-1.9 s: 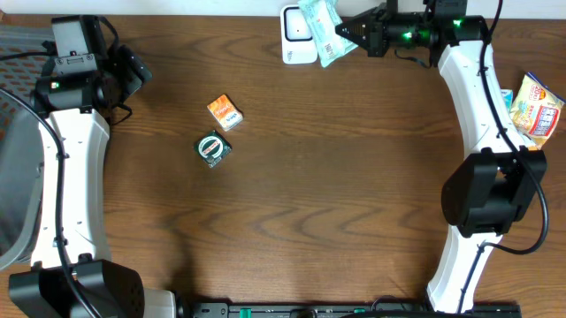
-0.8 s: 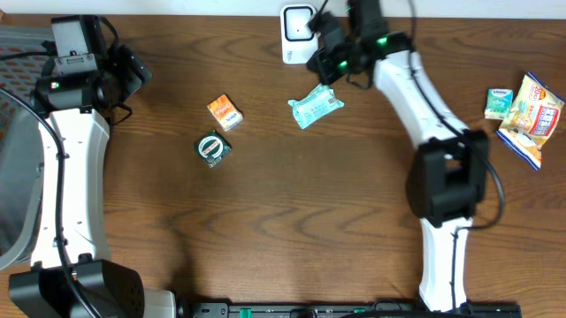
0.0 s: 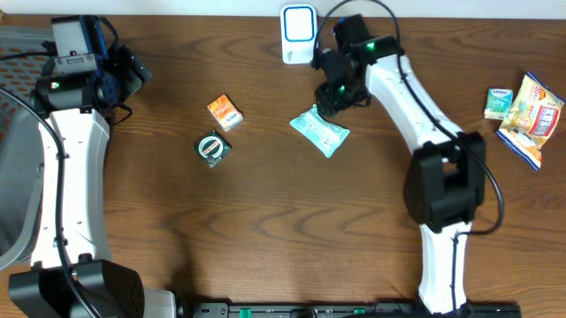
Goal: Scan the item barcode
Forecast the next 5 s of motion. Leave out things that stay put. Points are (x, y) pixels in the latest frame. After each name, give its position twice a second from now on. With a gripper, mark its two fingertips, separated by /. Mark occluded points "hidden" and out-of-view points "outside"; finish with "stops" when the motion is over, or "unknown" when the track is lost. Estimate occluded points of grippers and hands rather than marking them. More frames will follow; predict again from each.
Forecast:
light teal wipes packet: (319, 131) (319, 131) (316, 131) (305, 103) (307, 35) (309, 21) hidden hidden hidden hidden hidden
robot's right gripper: (319, 109)/(337, 100) (325, 115)/(345, 107) (316, 132)/(319, 131) (304, 115)/(304, 115) (310, 23)/(310, 23) (310, 24)/(310, 24) (328, 27)/(328, 27) outside (293, 8)/(293, 8) (307, 8)/(307, 8) (435, 29)/(443, 26)

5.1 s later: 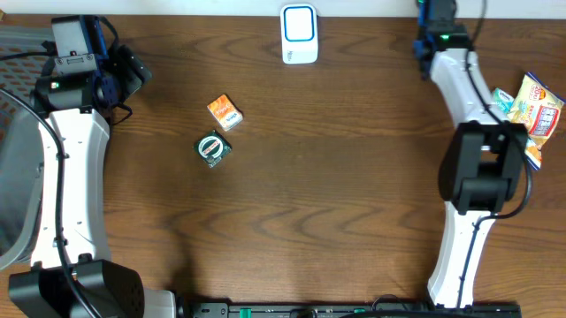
small orange tissue pack: (225, 112) (225, 112) (225, 112) (225, 112) (225, 112) (231, 110) (256, 102) (255, 103) (254, 104) (249, 106) (279, 96)
robot's right gripper: (445, 47)/(466, 41) (428, 63)/(455, 60) (291, 67)/(309, 59) (233, 94)/(243, 86) (227, 113)/(240, 102) (240, 114)/(240, 114) (289, 73)/(296, 69) (256, 93)/(275, 82) (252, 109)/(267, 100) (256, 106)/(256, 106) (291, 87)/(291, 87)

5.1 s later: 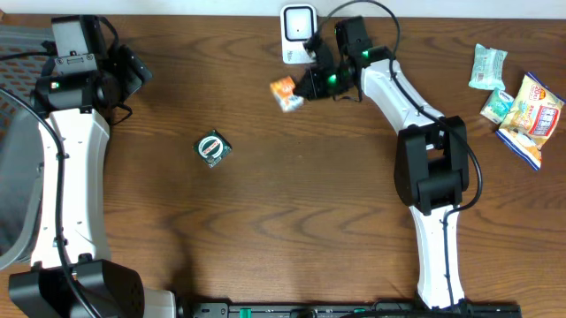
small orange tissue pack: (287, 94) (297, 115) (297, 115) (293, 117) (309, 84) (329, 42) (325, 42) (318, 62) hidden hidden hidden
robot's right gripper: (295, 96)/(295, 96) (303, 110)/(316, 106) (293, 110)/(307, 104) (296, 116)/(297, 116) (300, 83)/(300, 83) (332, 42)/(332, 42) (328, 43)/(328, 43) (320, 64)/(320, 64) (305, 16)/(305, 16) (309, 4)/(309, 4) (321, 5)/(321, 5)

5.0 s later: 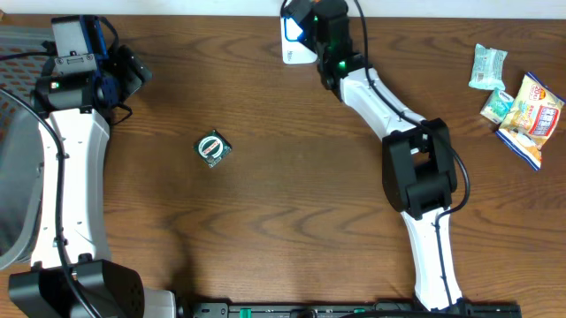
robot's right gripper: (317, 6)/(317, 6) (444, 24)/(445, 23) (437, 46)/(470, 46) (325, 53)/(345, 47) (222, 116)/(242, 94) (210, 154)/(230, 129) (200, 170)/(218, 142) (223, 155)/(240, 131) (254, 112)/(276, 97) (198, 134)/(227, 120) (203, 137)/(230, 129)

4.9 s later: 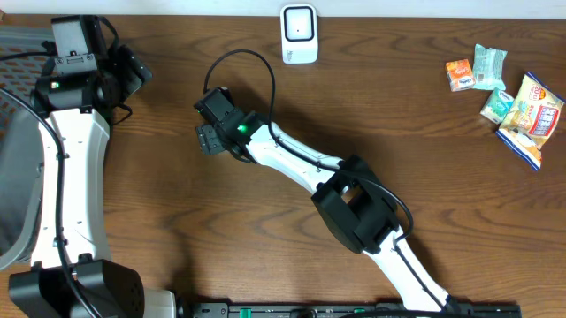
dark green box with round label: hidden hidden hidden (253, 118) hidden hidden hidden (271, 105) (279, 104) (287, 103) (294, 102)
robot's right gripper: (204, 138)/(233, 129) (196, 142)/(224, 133) (235, 137)/(262, 127) (245, 113)/(270, 96) (222, 91)/(248, 82) (242, 113)/(265, 105) (276, 112)/(298, 104) (247, 72)/(250, 71) (256, 108)/(256, 108) (282, 98)/(282, 98) (282, 64)/(302, 54)

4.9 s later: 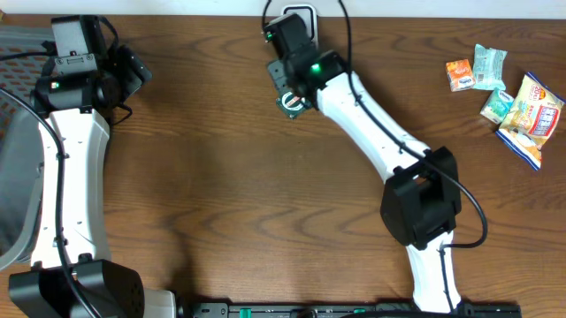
dark green box with round label: (294, 102) (295, 102) (301, 105) (315, 107) (317, 107) (317, 107) (317, 107) (309, 98) (301, 90) (323, 59) (328, 47)
robot's right gripper: (279, 70)/(302, 58) (275, 72)/(275, 72) (286, 108)/(286, 108) (312, 106)/(312, 106) (311, 86)/(342, 70) (310, 114)/(334, 95) (313, 118)/(331, 103) (316, 115)/(326, 106) (300, 106)/(310, 99) (334, 56)/(337, 54) (326, 57)/(328, 55)

